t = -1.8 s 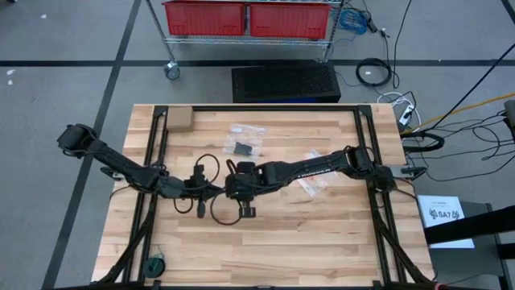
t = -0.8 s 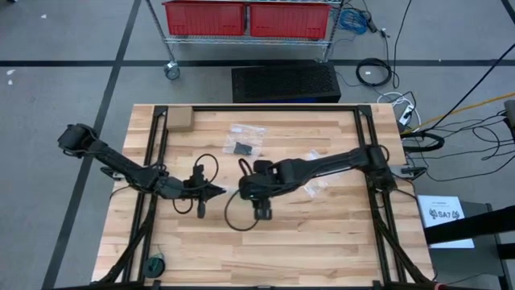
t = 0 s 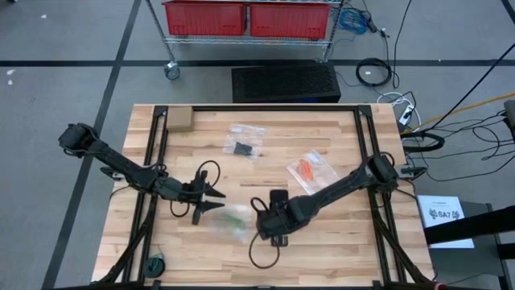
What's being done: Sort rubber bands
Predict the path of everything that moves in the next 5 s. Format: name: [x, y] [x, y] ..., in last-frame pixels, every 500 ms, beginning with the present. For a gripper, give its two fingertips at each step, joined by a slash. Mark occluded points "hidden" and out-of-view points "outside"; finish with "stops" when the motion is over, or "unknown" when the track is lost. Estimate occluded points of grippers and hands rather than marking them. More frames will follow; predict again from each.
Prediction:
clear bag of green rubber bands: [230, 223] [228, 224] [225, 225] [226, 222] [229, 219] [229, 217] [230, 216] [232, 215] [235, 214] stops
robot's left gripper: [225, 198]/[224, 206] [225, 196]/[225, 199] [223, 201]/[223, 201] [223, 204]/[223, 204] [220, 218]/[220, 218] [225, 203]/[225, 203] [220, 201]/[220, 201] [227, 221]/[227, 221] [225, 192]/[225, 192] [229, 190]/[231, 195] [234, 194]/[236, 199]
robot's right gripper: [270, 223]/[271, 212] [248, 231]/[248, 230] [244, 248]/[244, 247] [245, 244]/[245, 244] [263, 203]/[263, 203] [243, 223]/[243, 223] [246, 222]/[246, 222] [256, 189]/[256, 189] [240, 204]/[240, 204] stops

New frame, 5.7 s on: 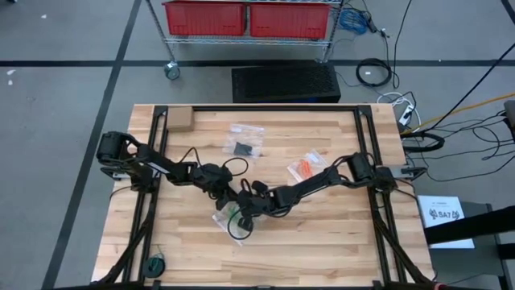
robot's left gripper: [235, 198]/[236, 202] [233, 194]/[234, 197] [232, 194]/[233, 197] [232, 198]/[233, 201] [231, 190]/[233, 194] [233, 189]/[234, 192] [233, 192]/[234, 195] [228, 188]/[230, 191] [228, 194]/[229, 196] [230, 195]/[231, 198] [233, 202]/[234, 204]
robot's right gripper: [241, 206]/[241, 206] [242, 211]/[242, 211] [251, 219]/[251, 219] [258, 214]/[258, 214] [255, 215]/[255, 215] stops

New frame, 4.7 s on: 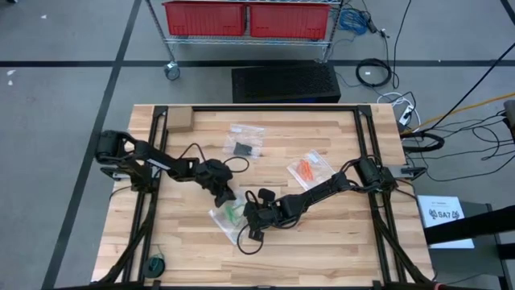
robot's right gripper: [253, 217]/[253, 217] [253, 219]/[253, 219] [251, 216]/[251, 216] [238, 203]/[239, 200] [233, 203]/[234, 197] [233, 203]/[234, 199] [235, 201]/[235, 201] [241, 206]/[241, 206] [249, 214]/[249, 214] [256, 221]/[256, 221] [261, 221]/[262, 221]

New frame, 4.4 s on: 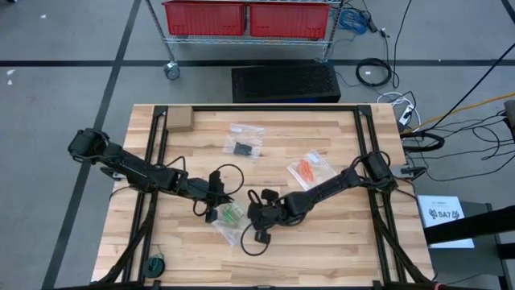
clear bag of green rubber bands: [234, 222] [236, 221] [238, 221] [239, 222] [241, 224] [243, 222] [245, 205] stops
clear bag of black rubber bands: [245, 141] [245, 141] [245, 141] [245, 141] [245, 141] [245, 141] [245, 141] [245, 141] [245, 141] [235, 155] [225, 168]
clear bag of orange rubber bands: [313, 172] [313, 172] [313, 172] [313, 172] [313, 172] [313, 175] [313, 189] [313, 189] [315, 192] [310, 202] [306, 212]
robot's left gripper: [233, 201]/[233, 201] [233, 200]/[233, 200] [232, 201]/[232, 201] [233, 198]/[233, 203] [232, 208]/[231, 212] [242, 204]/[242, 204] [245, 182]/[245, 182] [242, 142]/[242, 142] [243, 147]/[244, 147] [231, 159]/[231, 159] [217, 173]/[217, 173]
robot's right gripper: [255, 220]/[255, 220] [261, 221]/[261, 221] [262, 225]/[263, 219] [269, 222]/[272, 210] [294, 205]/[296, 197] [319, 174]/[319, 174] [327, 196]/[327, 196] [307, 186]/[307, 186] [302, 177]/[302, 177] [286, 208]/[286, 208] [261, 202]/[261, 202]

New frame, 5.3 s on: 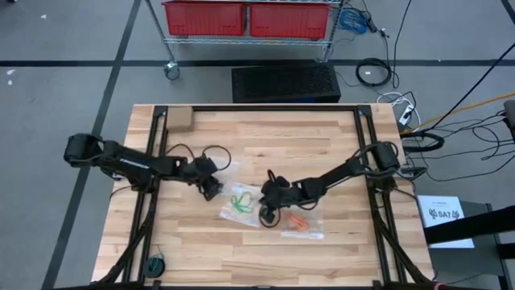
clear bag of green rubber bands: [245, 205] [258, 197] [264, 193] [264, 193] [264, 193] [264, 192] [263, 190] [262, 188] stops
clear bag of orange rubber bands: [303, 218] [303, 218] [304, 217] [307, 211] [310, 204] [311, 202] [311, 202] [311, 202] [312, 201] [310, 195] [307, 190]
robot's left gripper: [217, 181]/[217, 181] [219, 184]/[219, 185] [219, 181]/[219, 181] [209, 184]/[209, 184] [213, 189]/[213, 189] [228, 182]/[228, 182] stops
robot's right gripper: [261, 201]/[261, 201] [278, 186]/[278, 186] [297, 210]/[297, 210] [308, 209]/[308, 209] [312, 200]/[312, 200] [291, 190]/[291, 190] [280, 183]/[280, 183] [276, 175]/[276, 175] [292, 189]/[292, 189] [300, 186]/[300, 186] [298, 182]/[298, 182]

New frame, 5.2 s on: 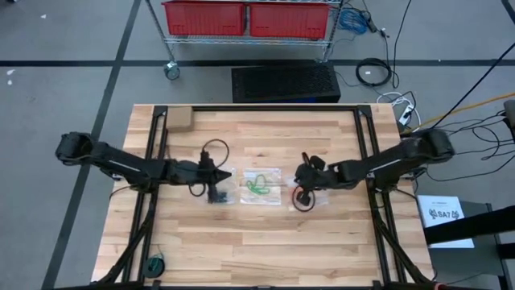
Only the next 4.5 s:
robot's left gripper: [231, 175]/[231, 175] [204, 154]/[204, 154] [199, 146]/[199, 147] stops
robot's right gripper: [294, 181]/[294, 181] [314, 166]/[314, 166] [317, 145]/[317, 145] [318, 145]/[318, 145] [330, 147]/[330, 147] [325, 152]/[325, 152] stops

